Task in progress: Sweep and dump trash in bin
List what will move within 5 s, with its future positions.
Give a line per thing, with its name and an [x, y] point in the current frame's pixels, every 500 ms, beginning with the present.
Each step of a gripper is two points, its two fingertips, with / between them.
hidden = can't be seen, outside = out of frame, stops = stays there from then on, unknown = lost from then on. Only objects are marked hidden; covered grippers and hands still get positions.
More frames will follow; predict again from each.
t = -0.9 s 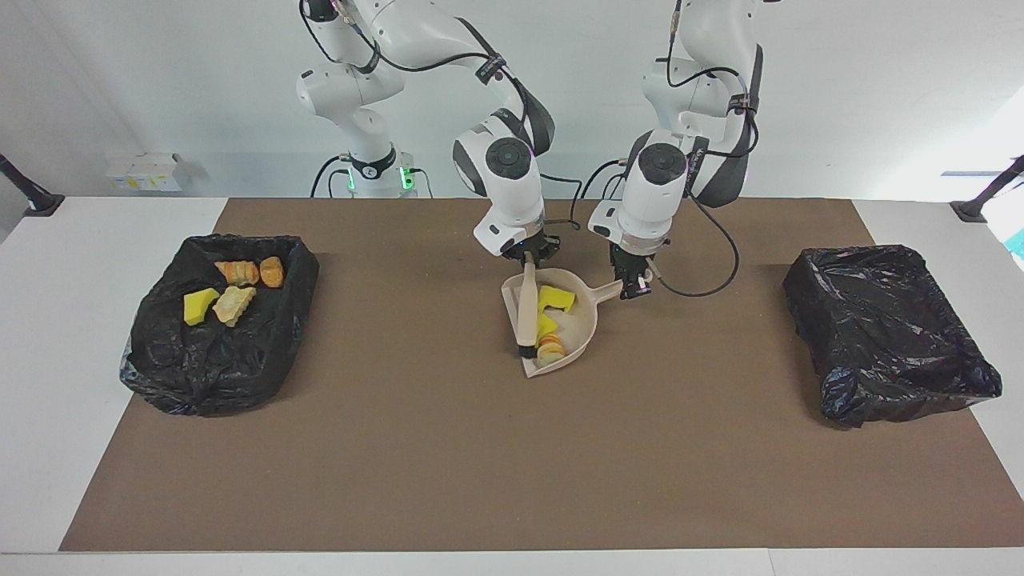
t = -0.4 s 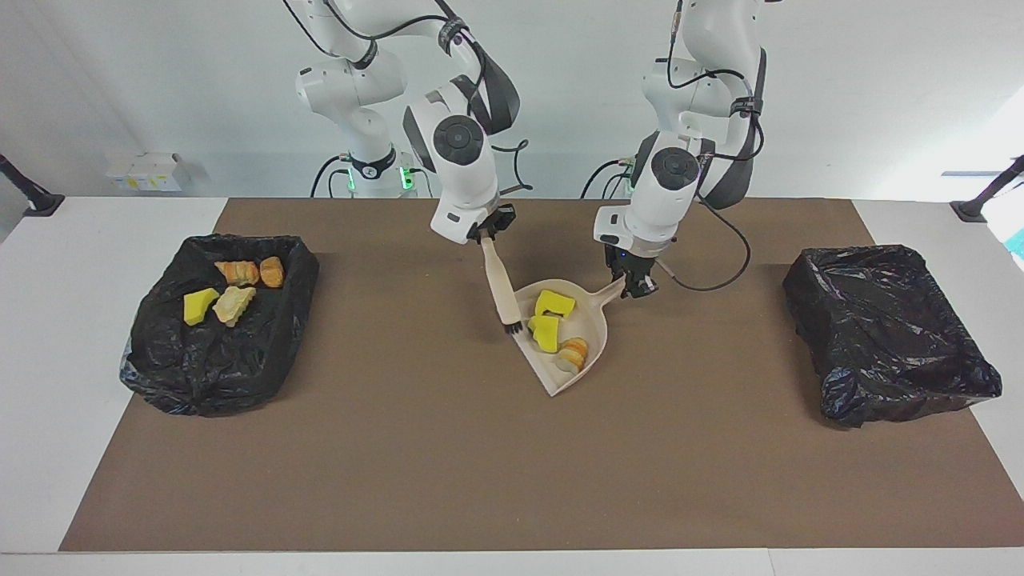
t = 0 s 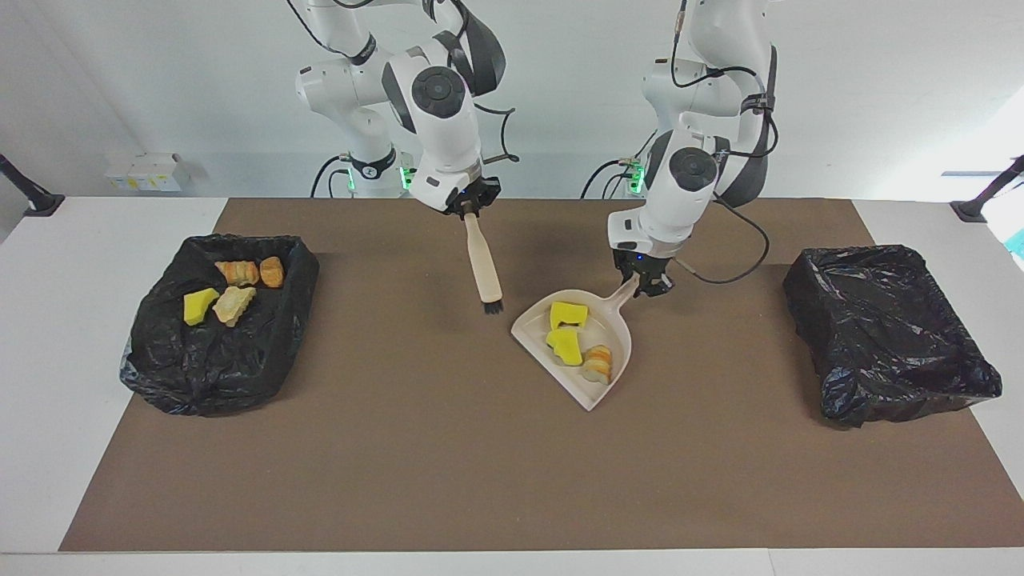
beige brush with black bristles: [483, 264] [520, 250] [549, 245] stops
beige dustpan: [576, 344] [677, 357] [802, 335] [877, 315] [944, 295] [951, 293] [959, 293] [969, 298] [982, 297] [977, 299] [928, 318]
yellow sponge piece: [568, 314] [653, 328] [766, 311] [844, 290] [915, 269] [912, 272] [912, 275] [915, 283] [914, 297] [912, 307] hidden
yellow sponge piece: [565, 344] [665, 362] [791, 344] [861, 322] [925, 301] [905, 307] [890, 313] [888, 315] [886, 315] [875, 316] [854, 325]
croissant piece: [597, 363] [705, 374] [833, 352] [904, 333] [968, 315] [941, 328] [919, 337] [910, 337] [906, 338] [899, 336] [878, 341]
robot's left gripper: [626, 287]/[637, 296] [706, 284]/[721, 291] [811, 256]/[827, 262] [918, 229]/[936, 235] [990, 219]/[1008, 226] [1022, 216]/outside outside outside outside outside [996, 221]/[1020, 229]
robot's right gripper: [463, 217]/[475, 214] [507, 207]/[518, 206] [539, 207]/[549, 206] [543, 215]/[556, 215] [521, 207]/[561, 208] [474, 205]/[520, 201] [383, 213]/[436, 204] [271, 213]/[330, 205] [235, 198]/[296, 195] [229, 193]/[289, 192] [232, 190]/[290, 189]

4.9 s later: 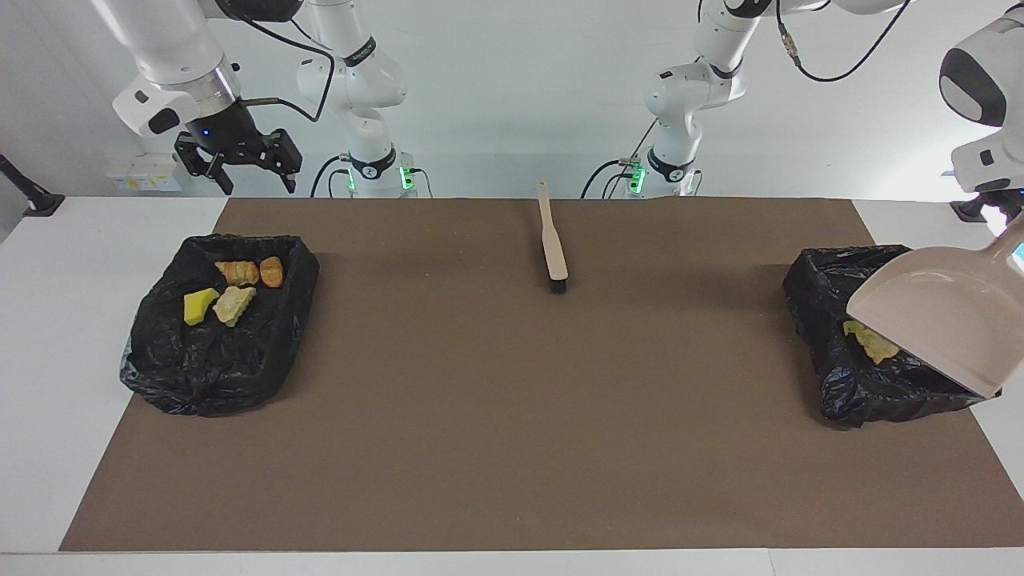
beige dustpan: [947, 314] [871, 331] [753, 347] [654, 377] [584, 392] [543, 400] stops
robot's left gripper: [1017, 220]/outside [895, 235]/[916, 240] [743, 260]/[762, 262] [628, 297]/[644, 297] [559, 324]/[574, 325] [532, 329]/[547, 330] [555, 327]/[599, 325] [630, 317]/[676, 312] [718, 285]/[768, 283] [771, 255]/[823, 253] [804, 203]/[858, 198]

